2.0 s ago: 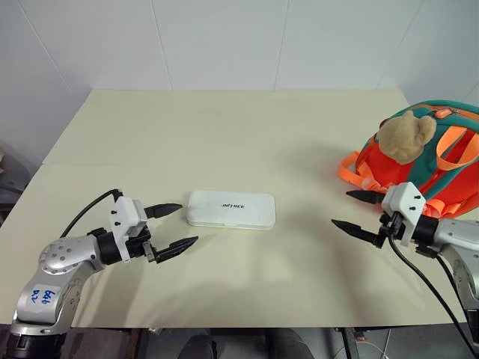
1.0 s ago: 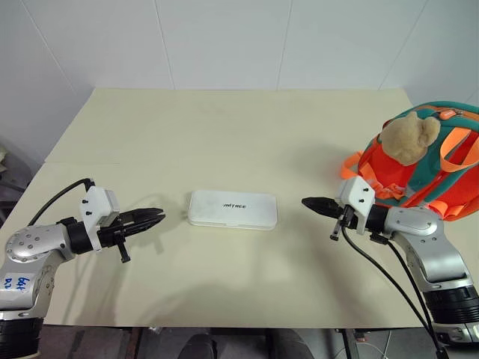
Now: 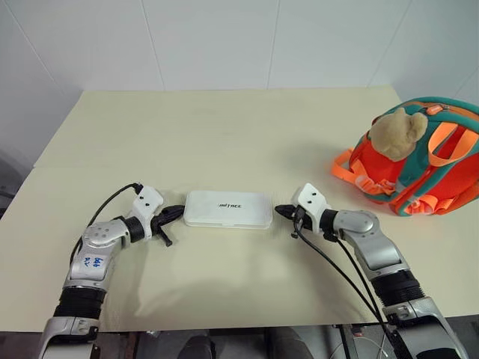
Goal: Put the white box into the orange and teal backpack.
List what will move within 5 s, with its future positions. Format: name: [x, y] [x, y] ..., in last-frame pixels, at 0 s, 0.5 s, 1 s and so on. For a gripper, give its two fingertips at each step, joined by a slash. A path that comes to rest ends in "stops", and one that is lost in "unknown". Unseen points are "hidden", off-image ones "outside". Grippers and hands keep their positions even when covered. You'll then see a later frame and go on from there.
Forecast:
white box: [231, 209] [236, 215] [233, 215] [237, 216] [245, 218] [256, 220] [260, 223] [260, 223] [258, 223] [255, 222] [251, 220]
left gripper: [185, 206]/[186, 209] [199, 218]/[200, 221] [178, 216]/[179, 218] [186, 221]/[188, 224] [199, 222]/[200, 225] [210, 222]/[210, 225] [211, 226]/[212, 230] [201, 225]/[206, 232] [207, 226]/[213, 231] [213, 226]/[221, 230] [219, 225]/[228, 229]
right gripper: [275, 207]/[275, 209] [284, 212]/[284, 215] [285, 215]/[284, 218] [281, 212]/[281, 214] [290, 217]/[290, 220] [302, 224]/[302, 227] [307, 224]/[306, 227] [315, 222]/[310, 229] [305, 225]/[299, 231] [295, 229]/[287, 234] [291, 228]/[281, 233]

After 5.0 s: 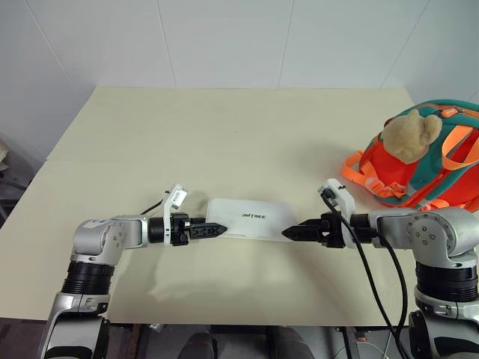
white box: [251, 220] [257, 221] [257, 224] [252, 213] [242, 200] [239, 187] [237, 191] [232, 191] [223, 188] [204, 181] [184, 175]
orange and teal backpack: [429, 160] [429, 160] [429, 160] [429, 160] [429, 160] [429, 160] [429, 160] [425, 155] [419, 154] [388, 162] [343, 177]
plush bear keychain: [405, 138] [405, 138] [405, 138] [405, 138] [405, 138] [405, 138] [405, 138] [392, 124] [377, 120] [347, 135] [305, 159]
left gripper: [219, 225]/[228, 229] [224, 224]/[230, 224] [226, 231]/[231, 232] [224, 218]/[229, 218] [211, 206]/[217, 208] [207, 192]/[215, 198] [204, 197]/[213, 203] [201, 195]/[209, 201] [192, 193]/[201, 199] [174, 186]/[183, 192] [155, 181]/[165, 186]
right gripper: [291, 228]/[281, 233] [303, 230]/[285, 241] [303, 234]/[287, 245] [304, 234]/[290, 243] [358, 216]/[339, 228] [427, 208]/[396, 219] [442, 185]/[406, 187] [400, 163]/[371, 169] [380, 164]/[364, 165] [357, 179]/[345, 181] [332, 205]/[322, 210]

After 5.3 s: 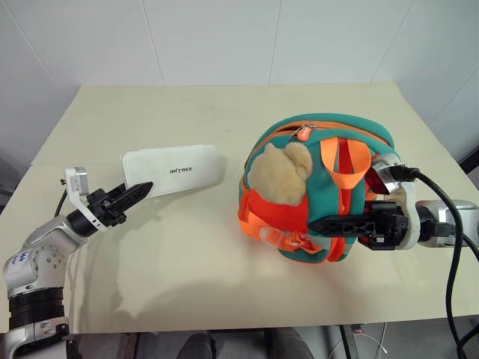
white box: [171, 171] [181, 143] [196, 110] [209, 123] [210, 138] [223, 151] [262, 158] [286, 176] hidden hidden hidden
plush bear keychain: [280, 174] [283, 186] [285, 192] [283, 192] [282, 190] [284, 192] [282, 191] [278, 193] [275, 196] [269, 195] [266, 193]
left gripper: [144, 178]/[153, 182] [140, 156]/[152, 160] [139, 133]/[153, 134] [155, 139]/[167, 146] [165, 146]/[173, 161] [184, 149]/[188, 171] [234, 149]/[234, 170] [268, 165]/[265, 185] [254, 162]/[248, 187] [219, 139]/[212, 175] [234, 143]/[231, 185]
right gripper: [317, 220]/[308, 227] [316, 220]/[308, 226] [312, 218]/[305, 223] [309, 218]/[302, 222] [307, 218]/[300, 222] [303, 219]/[296, 223] [298, 219]/[291, 223] [293, 221]/[287, 226] [290, 223]/[283, 227] [288, 222]/[281, 226] [286, 221]/[279, 225]

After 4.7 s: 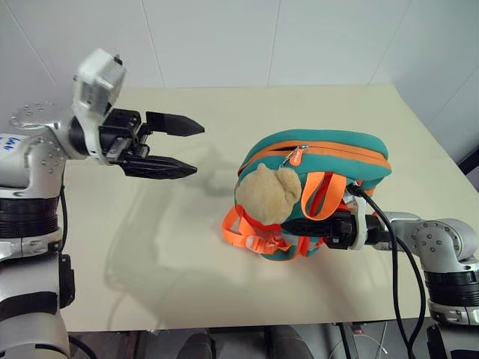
orange and teal backpack: [310, 191] [308, 191] [307, 192] [306, 192] [305, 192] [296, 192] [298, 197] [299, 197] [292, 192] [299, 192] [306, 183]
plush bear keychain: [267, 194] [266, 192] [263, 196] [261, 194] [259, 191] [199, 176] [213, 197] [201, 189] [192, 171] [210, 179] [218, 175]
left gripper: [205, 130]/[198, 170] [253, 152]/[253, 196] [278, 167]/[273, 214] [276, 175]/[274, 211] [273, 182]/[274, 203] [212, 166]/[215, 184] [228, 189]/[229, 203] [213, 180]/[215, 195] [205, 163]/[207, 177] [225, 174]/[226, 191] [188, 178]/[187, 211]
right gripper: [287, 222]/[281, 226] [284, 221]/[278, 224] [282, 222]/[275, 226] [281, 221]/[274, 225] [280, 221]/[273, 224] [277, 221]/[270, 225] [276, 226]/[269, 230] [275, 227]/[268, 230] [273, 226]/[266, 230] [275, 226]/[268, 230] [301, 210]/[289, 231]

